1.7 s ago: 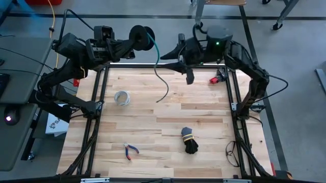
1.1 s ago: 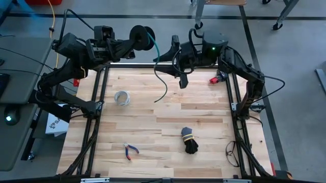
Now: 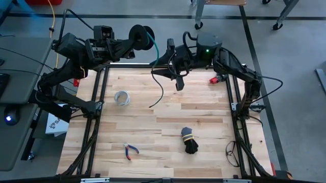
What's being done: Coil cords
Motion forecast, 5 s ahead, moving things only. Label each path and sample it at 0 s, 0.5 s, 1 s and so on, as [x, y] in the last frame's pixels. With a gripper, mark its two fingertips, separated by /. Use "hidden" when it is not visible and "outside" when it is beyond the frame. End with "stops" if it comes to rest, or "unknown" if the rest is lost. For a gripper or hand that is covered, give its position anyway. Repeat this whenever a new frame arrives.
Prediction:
black spool: [142, 38] [142, 38] [147, 44] [152, 52] [152, 58] [149, 64] [143, 59] [140, 47] [142, 46] stops
green cord: [154, 67] [154, 66] [152, 65] [152, 62] [151, 56] [150, 54] [151, 56] [150, 55] [151, 52] [152, 47] [153, 47]
robot's left gripper: [136, 40]/[136, 40] [136, 41]/[136, 41] [143, 49]/[143, 49] [146, 52]/[146, 52] [147, 62]/[147, 62] [145, 72]/[145, 72] [136, 62]/[136, 62] [134, 51]/[134, 52] [137, 50]/[137, 51] [136, 48]/[136, 48] [136, 48]/[136, 48]
robot's right gripper: [151, 72]/[150, 66] [151, 70]/[151, 69] [142, 68]/[142, 68] [142, 64]/[142, 64] [145, 40]/[145, 40] [150, 35]/[150, 35] [156, 40]/[156, 40] [156, 47]/[156, 47] [155, 53]/[155, 51] [155, 60]/[155, 55] [156, 63]/[156, 57]

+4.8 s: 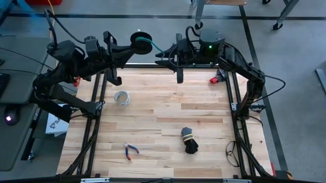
black spool: [142, 43] [142, 44] [141, 44] [141, 43] [140, 38] [153, 49] [153, 55] [154, 60] [148, 58] [143, 48] [146, 49]
green cord: [153, 47] [153, 47] [154, 48] [154, 49] [150, 52] [149, 62] [154, 65] [159, 68] [161, 65] [155, 53] [155, 52]
robot's left gripper: [136, 48]/[136, 48] [136, 48]/[136, 49] [136, 48]/[136, 48] [135, 47]/[135, 48] [134, 42]/[134, 42] [145, 47]/[144, 47] [149, 52]/[149, 52] [149, 61]/[149, 61] [142, 60]/[142, 60] [137, 50]/[137, 50] [139, 51]/[139, 51]
robot's right gripper: [155, 62]/[156, 56] [158, 62]/[158, 56] [161, 60]/[161, 55] [161, 56]/[161, 56] [153, 65]/[153, 65] [144, 64]/[144, 64] [144, 60]/[144, 60] [146, 49]/[146, 49] [161, 45]/[161, 45] [173, 64]/[173, 59] [160, 71]/[160, 63]

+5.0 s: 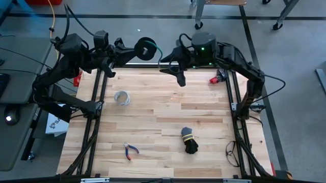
black spool: [146, 49] [146, 49] [147, 48] [147, 48] [147, 45] [149, 49] [151, 55] [151, 63] [149, 71] [148, 74] [144, 66]
green cord: [155, 52] [155, 52] [156, 51] [156, 51] [153, 53] [150, 57] [150, 59] [149, 62] [149, 68] [147, 68] [146, 62]
robot's left gripper: [139, 51]/[139, 51] [140, 51]/[140, 51] [140, 50]/[140, 50] [141, 49]/[141, 49] [141, 48]/[141, 49] [141, 46]/[140, 46] [146, 56]/[146, 56] [146, 68]/[146, 68] [141, 77]/[141, 77] [141, 82]/[141, 82] [138, 68]/[138, 68]
robot's right gripper: [160, 71]/[160, 63] [159, 70]/[159, 63] [158, 69]/[158, 64] [158, 69]/[158, 65] [151, 71]/[151, 71] [135, 76]/[135, 76] [135, 64]/[135, 64] [136, 54]/[136, 54] [143, 51]/[143, 51] [146, 55]/[146, 55] [149, 54]/[149, 54]

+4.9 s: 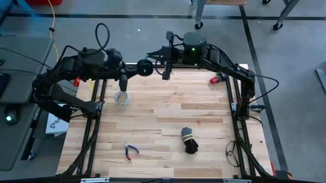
black spool: [145, 68] [143, 61] [142, 57] [141, 57] [141, 57] [141, 57] [143, 62] stops
green cord: [146, 63] [146, 58] [147, 56] [148, 56] [147, 52] [147, 52] [150, 55] stops
robot's left gripper: [139, 73]/[139, 73] [137, 55]/[137, 56] [136, 55]/[137, 55] [137, 56]/[137, 56] [136, 56]/[136, 57] [136, 56]/[136, 56] [138, 60]/[138, 60] stops
robot's right gripper: [148, 54]/[148, 54] [150, 54]/[150, 54] [150, 61]/[151, 57] [154, 67]/[155, 62] [163, 61]/[164, 56] [164, 55]/[165, 51] [164, 57]/[166, 51] [165, 65]/[166, 58] [165, 62]/[166, 58] stops

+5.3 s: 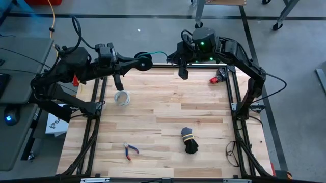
black spool: [143, 62] [147, 59] [151, 56] [151, 58] [152, 65] [153, 73] [143, 76] [134, 77] [142, 89] [141, 91] [139, 90]
green cord: [150, 55] [151, 55] [153, 56] [153, 61] [157, 70] [161, 78] [154, 77] [139, 74] [146, 86] [144, 88] [143, 88]
robot's left gripper: [138, 60]/[138, 60] [138, 59]/[138, 59] [147, 52]/[147, 52] [145, 51]/[145, 52] [148, 53]/[148, 53] [150, 63]/[150, 63] [143, 72]/[143, 73] [133, 75]/[134, 75] [142, 89]/[142, 89] stops
robot's right gripper: [167, 60]/[167, 59] [166, 62]/[166, 62] [153, 78]/[153, 78] [142, 70]/[142, 70] [140, 74]/[140, 74] [140, 65]/[140, 65] [150, 70]/[150, 70] [164, 62]/[164, 62] [169, 83]/[169, 83] [154, 75]/[154, 74] [155, 83]/[154, 75]

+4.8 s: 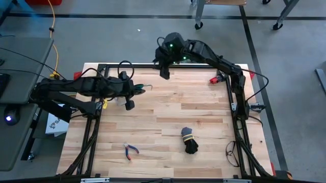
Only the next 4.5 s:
black spool: [138, 89] [142, 92] [146, 90] [147, 90] [148, 89] [153, 88] [172, 81] [177, 76] [164, 100] [158, 108]
green cord: [142, 86] [146, 90] [150, 88] [150, 88] [150, 88] [154, 87] [172, 81] [177, 75] [165, 98] [160, 104]
robot's left gripper: [140, 89]/[140, 89] [144, 93]/[144, 93] [150, 91]/[150, 91] [150, 91]/[150, 91] [151, 90]/[151, 90] [150, 91]/[150, 91] [138, 87]/[138, 87] [138, 86]/[138, 86] [139, 89]/[139, 89] [144, 97]/[144, 97]
robot's right gripper: [151, 69]/[152, 64] [155, 81]/[154, 74] [153, 82]/[152, 75] [153, 87]/[152, 80] [152, 88]/[151, 81] [153, 87]/[153, 87] [170, 77]/[170, 77] [182, 71]/[182, 71] [168, 95]/[168, 95] [161, 103]/[161, 103]

